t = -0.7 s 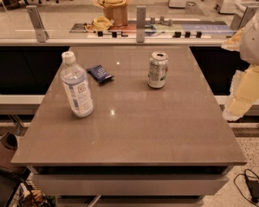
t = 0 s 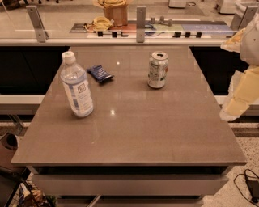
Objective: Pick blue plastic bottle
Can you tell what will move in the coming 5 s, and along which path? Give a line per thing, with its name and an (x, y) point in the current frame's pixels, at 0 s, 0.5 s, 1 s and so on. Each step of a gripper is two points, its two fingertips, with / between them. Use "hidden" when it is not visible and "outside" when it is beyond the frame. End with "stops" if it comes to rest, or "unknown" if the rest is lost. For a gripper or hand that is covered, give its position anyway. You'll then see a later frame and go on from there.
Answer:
robot gripper: (224, 117)/(221, 47) (204, 113)/(208, 47) (177, 110)/(188, 47) (148, 108)/(164, 49) (122, 100)/(143, 47) (117, 102)/(139, 51) (108, 106)/(131, 57) (97, 109)/(120, 63) (83, 107)/(107, 63) (73, 106)/(96, 66) (65, 103)/(85, 70)

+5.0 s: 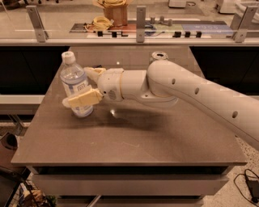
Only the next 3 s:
clear plastic bottle with blue and white label: (77, 87) (76, 85) (76, 83) (74, 82) (73, 73) (71, 59) (67, 45)
robot gripper: (65, 103)/(85, 70) (65, 98)/(81, 73) (66, 93)/(78, 75) (64, 91)/(77, 74) (63, 83)/(75, 65) (61, 71)/(74, 52) (57, 58)/(71, 39)

